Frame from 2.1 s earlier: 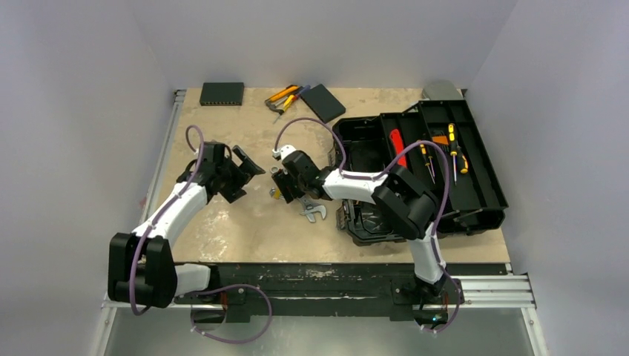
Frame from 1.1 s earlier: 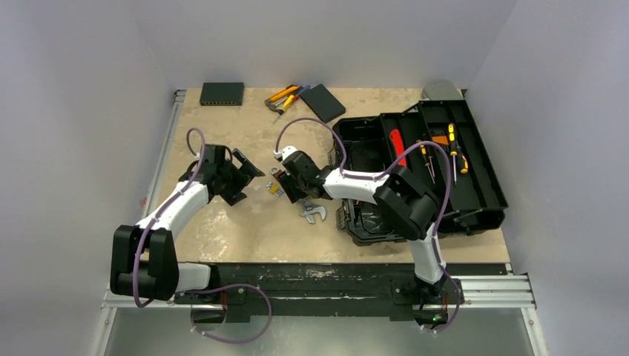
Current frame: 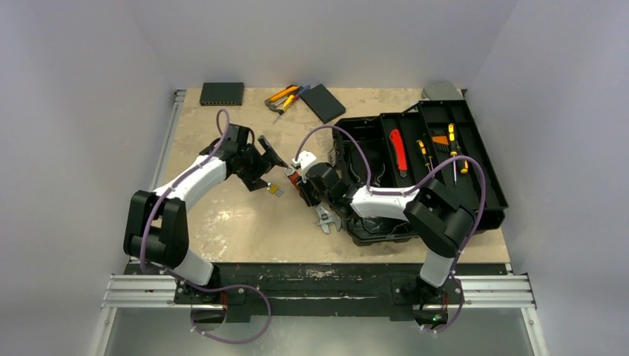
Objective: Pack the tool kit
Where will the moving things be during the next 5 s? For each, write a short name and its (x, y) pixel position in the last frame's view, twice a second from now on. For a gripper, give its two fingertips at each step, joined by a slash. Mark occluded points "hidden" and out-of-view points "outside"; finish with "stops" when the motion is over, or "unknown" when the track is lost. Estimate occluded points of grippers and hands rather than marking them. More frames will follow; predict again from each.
red-handled adjustable wrench: (312, 201) (311, 201) (309, 202) (305, 205) hidden hidden hidden (350, 176) (376, 179) (366, 188) (362, 188)
left gripper: (287, 166)/(269, 186) (294, 168)/(283, 180) (295, 173)/(288, 180) (288, 175)/(282, 182) (290, 177)/(279, 185) (284, 164)/(269, 181) (272, 158)/(257, 175) (267, 159)/(253, 173) (278, 166)/(262, 178) (282, 170)/(266, 182) (288, 172)/(271, 184)
right gripper: (298, 186)/(310, 206) (297, 188)/(309, 207) (293, 188)/(304, 205) (282, 190)/(294, 205) (278, 195)/(289, 209) (276, 193)/(287, 205) (305, 176)/(315, 188) (344, 162)/(354, 171) (368, 162)/(378, 166) (354, 168)/(367, 171) (349, 166)/(364, 169)

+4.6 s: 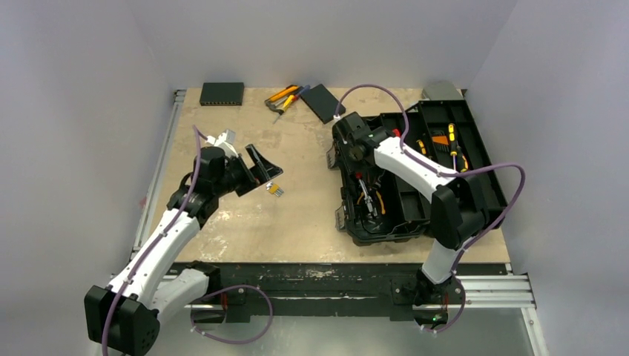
red-handled adjustable wrench: (364, 190) (362, 188) (361, 187) (362, 186) (364, 185) (361, 183) (352, 183) (342, 184) (329, 183) (323, 183) (323, 183)
black toolbox: (418, 173) (418, 173) (418, 173) (418, 173) (418, 173) (417, 171) (407, 171) (398, 171) (381, 172) (374, 173) (373, 173)
left gripper: (283, 171)/(267, 183) (289, 173)/(272, 184) (298, 180)/(280, 190) (304, 187)/(285, 196) (305, 189)/(285, 198) (302, 188)/(283, 197) (295, 185)/(278, 196) (287, 182)/(273, 195) (292, 186)/(276, 197) (301, 183)/(290, 192) (305, 176)/(300, 184)
right gripper: (351, 169)/(364, 172) (349, 164)/(364, 167) (347, 167)/(365, 170) (341, 170)/(358, 173) (337, 168)/(354, 173) (334, 167)/(351, 172) (321, 172)/(337, 176) (307, 177)/(324, 180) (313, 153)/(329, 159) (386, 138)/(395, 152) (438, 162)/(446, 176)

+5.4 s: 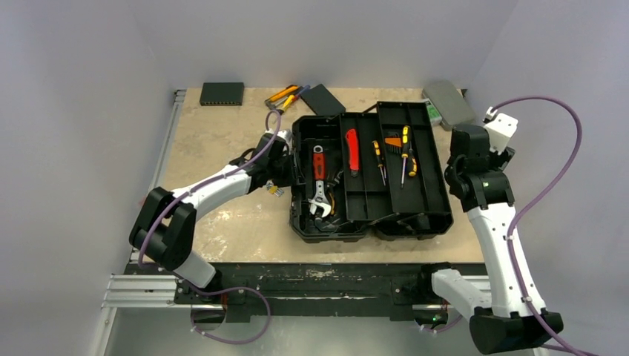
red-handled adjustable wrench: (319, 182) (305, 183) (305, 183) (304, 183) (301, 181) (301, 182) (305, 183) (308, 184) (314, 185) hidden hidden
black toolbox: (370, 173) (355, 173) (355, 173) (354, 173) (349, 172) (350, 173) (354, 170) (358, 167) (354, 163) (350, 164) (344, 169)
left gripper: (301, 176)/(296, 185) (287, 178)/(282, 187) (287, 178)/(282, 187) (286, 178)/(281, 186) (283, 176)/(278, 184) (284, 176)/(279, 184) (289, 179)/(284, 186) (295, 181)/(290, 189) (302, 182)/(297, 189) (305, 183)/(300, 190) (302, 183)/(294, 189)
right gripper: (447, 170)/(454, 187) (443, 175)/(459, 191) (427, 175)/(440, 194) (425, 175)/(435, 191) (421, 173)/(427, 189) (417, 168)/(418, 183) (392, 158)/(396, 172) (366, 148)/(375, 162) (309, 162)/(321, 174) (284, 182)/(298, 192) (309, 165)/(319, 182)

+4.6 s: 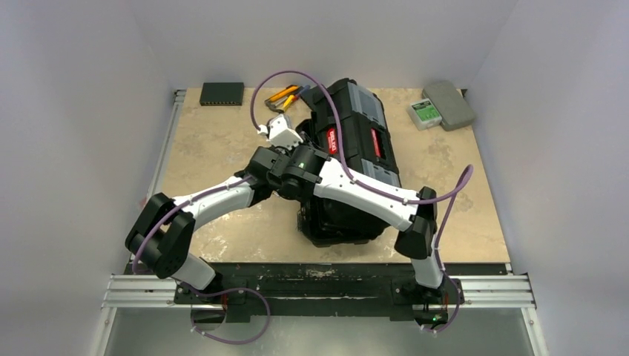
black toolbox: (349, 164) (342, 171) (339, 173) (339, 173) (339, 173) (339, 173) (340, 173) (342, 173) (346, 174) stops
left gripper: (306, 184)/(301, 191) (301, 182)/(291, 189) (294, 176)/(281, 186) (295, 188)/(280, 199) (289, 221)/(272, 230) (293, 230)/(276, 238) (299, 225)/(282, 233) (303, 217)/(286, 225) (308, 208)/(289, 216) (305, 205)/(293, 209) (311, 204)/(305, 207)
right gripper: (281, 187)/(295, 197) (319, 158)/(328, 177) (363, 140)/(361, 170) (370, 141)/(366, 172) (371, 150)/(362, 179) (379, 168)/(367, 195) (382, 178)/(367, 200) (383, 176)/(367, 199) (389, 173)/(375, 195) (390, 170)/(376, 194) (383, 177)/(367, 202)

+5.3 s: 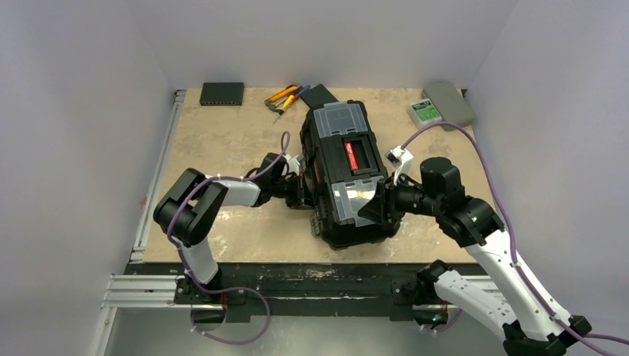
black toolbox: (350, 174) (356, 180) stops
left gripper: (316, 204)/(311, 207) (320, 210)/(315, 211) (324, 224)/(319, 226) (323, 219)/(317, 221) (320, 209)/(315, 212) (330, 213)/(325, 217) (333, 214)/(329, 218) (328, 211)/(323, 215) (324, 210)/(318, 214) stops
right gripper: (379, 188)/(359, 214) (369, 192)/(352, 219) (367, 185)/(353, 206) (368, 184)/(355, 204) (369, 184)/(357, 204) (395, 190)/(380, 205) (417, 192)/(400, 202) (426, 199)/(410, 213) (421, 198)/(403, 208) (414, 200)/(394, 212) (407, 202)/(386, 216)

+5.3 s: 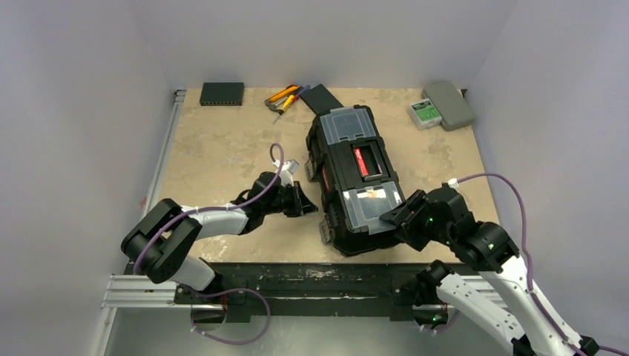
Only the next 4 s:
left gripper: (318, 208)/(313, 211) (317, 212)/(311, 215) (320, 210)/(315, 214) (325, 208)/(321, 211) (329, 206)/(325, 210) (325, 206)/(321, 210) (328, 211)/(323, 215) (332, 218)/(327, 221) (336, 224)/(330, 228)
right gripper: (402, 204)/(380, 218) (395, 196)/(374, 209) (395, 192)/(375, 209) (396, 189)/(377, 210) (396, 187)/(379, 213) (386, 191)/(374, 220) (369, 191)/(363, 221) (350, 189)/(350, 218) (331, 188)/(337, 216)

